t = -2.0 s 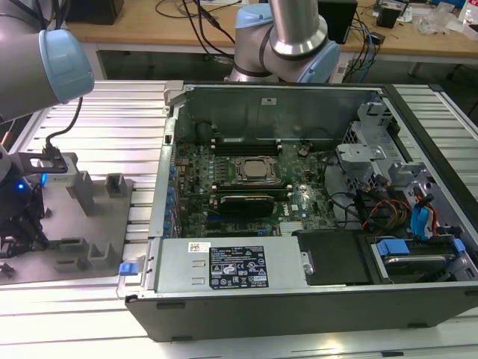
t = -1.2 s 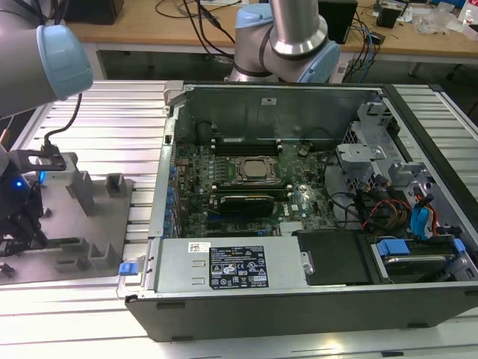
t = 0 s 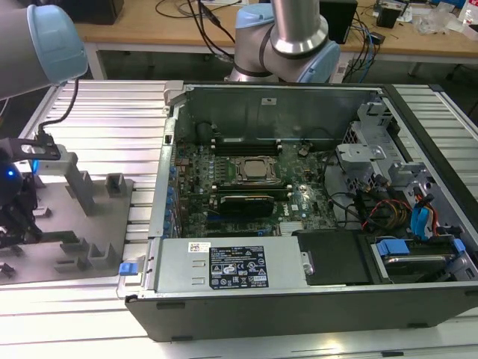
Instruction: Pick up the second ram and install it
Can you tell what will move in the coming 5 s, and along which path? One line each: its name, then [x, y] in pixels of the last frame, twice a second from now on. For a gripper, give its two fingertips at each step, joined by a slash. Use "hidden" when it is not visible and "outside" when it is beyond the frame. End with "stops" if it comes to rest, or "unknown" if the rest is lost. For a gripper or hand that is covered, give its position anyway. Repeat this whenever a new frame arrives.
green RAM stick: [32, 237] [31, 236] [28, 232] [26, 230] [24, 226] [21, 223] [19, 219] [16, 216] [13, 212] [9, 207] [7, 203]
gripper: [29, 248]/[28, 250] [27, 245]/[26, 247] [24, 243]/[24, 245] [21, 239]/[20, 241] [19, 236]/[18, 238] [16, 233]/[15, 235] [14, 231]/[13, 233] [12, 228]/[11, 230] [8, 223]/[7, 226] [5, 220]/[4, 222] [1, 214]/outside

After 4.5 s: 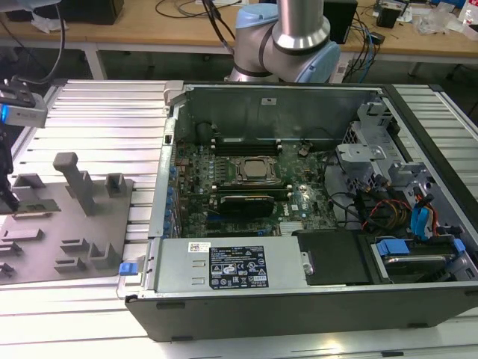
green RAM stick: [9, 207] [7, 203] [4, 198] [1, 194] [0, 190] [0, 185] [0, 176] [0, 166] [0, 157] [0, 142] [0, 124]
gripper: [5, 220]/[4, 222] [1, 214]/outside outside outside outside outside outside outside outside outside outside

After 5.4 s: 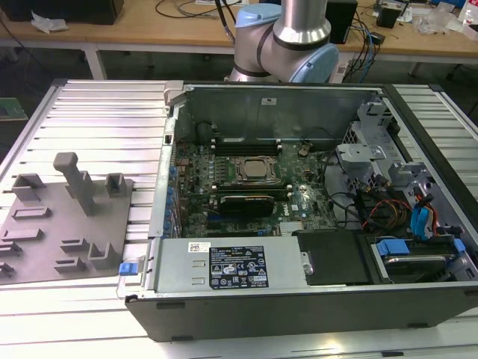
green RAM stick: [0, 111] [0, 110] [0, 110] [2, 110] [8, 110] [27, 109] [41, 109] [54, 108] [71, 107] [91, 105] [107, 105]
gripper: outside outside outside outside [4, 122]/[3, 124] [27, 122]/[26, 124] [40, 121]/[39, 123] [54, 120]/[53, 122] [67, 119]/[66, 120] [88, 117]/[87, 119] [106, 117]/[105, 118]

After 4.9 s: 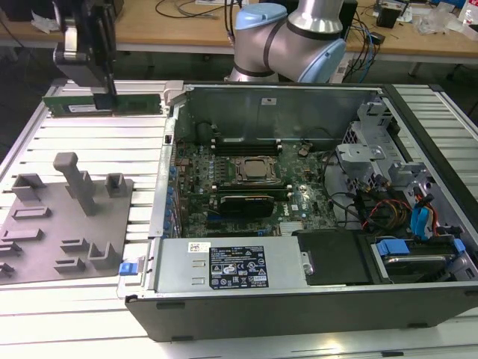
green RAM stick: [103, 105] [120, 105] [136, 104] [150, 104] [169, 103] [188, 101] [202, 101] [209, 104] [213, 107] [219, 109] [237, 114]
gripper: [102, 117]/[102, 119] [120, 116]/[120, 118] [133, 116]/[133, 117] [148, 115]/[148, 116] [166, 114]/[165, 115] [186, 111]/[186, 113] [198, 111]/[198, 113] [205, 115]/[205, 117] [206, 115]/[206, 117] [215, 120]/[215, 122] [223, 122]/[223, 124]

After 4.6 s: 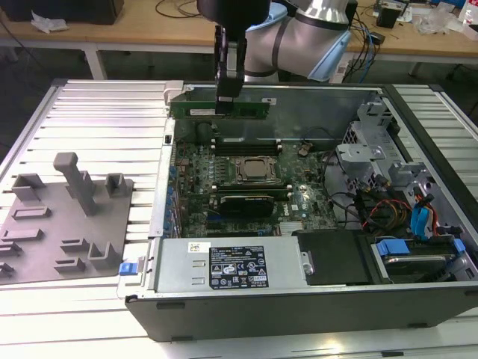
green RAM stick: [220, 110] [241, 115] [253, 119] [260, 121] [269, 124] [278, 126] [286, 128] [293, 131] [298, 133] [302, 135] [303, 139]
gripper: [217, 121]/[217, 122] [224, 123]/[224, 124] [248, 128]/[248, 130] [255, 130]/[255, 132] [261, 132]/[261, 134] [270, 134]/[271, 136] [278, 136]/[278, 138] [286, 138]/[286, 140] [291, 140]/[291, 141] [296, 142]/[296, 144] [300, 147]/[300, 148]

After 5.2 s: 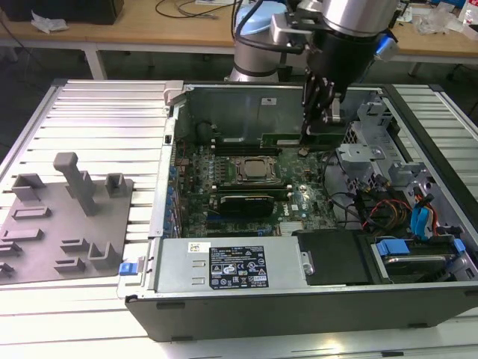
green RAM stick: [303, 141] [295, 144] [289, 146] [289, 146] [289, 146] [286, 149] [283, 153] [282, 158] [280, 162] [279, 167] [278, 172]
gripper: [297, 148]/[297, 149] [284, 152]/[284, 154] [283, 154]/[283, 155] [283, 154]/[283, 155] [283, 154]/[283, 155] [281, 154]/[281, 156] [278, 159]/[278, 161] [276, 164]/[277, 166] [275, 169]/[275, 171] [274, 173]/[274, 174] [273, 177]/[273, 178]

